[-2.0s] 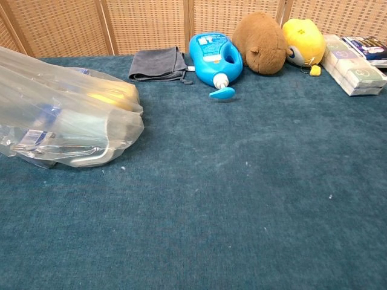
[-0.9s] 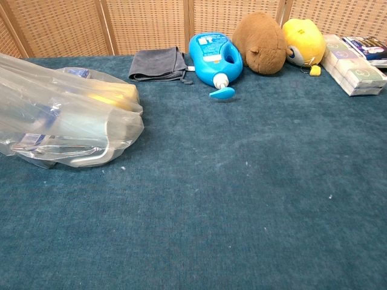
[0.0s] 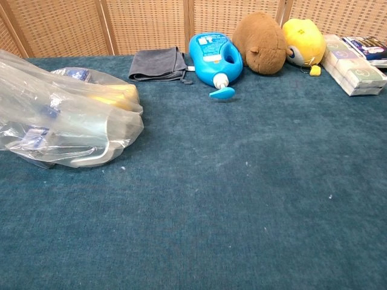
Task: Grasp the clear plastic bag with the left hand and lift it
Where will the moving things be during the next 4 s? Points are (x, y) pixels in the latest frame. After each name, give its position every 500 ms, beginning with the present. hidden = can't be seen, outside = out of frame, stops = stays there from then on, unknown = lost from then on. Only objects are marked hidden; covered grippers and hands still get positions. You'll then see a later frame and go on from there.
clear plastic bag with items: (62, 110) (62, 109) (61, 106) (60, 103) (59, 98) (58, 98) (57, 97) (55, 93) (52, 87)

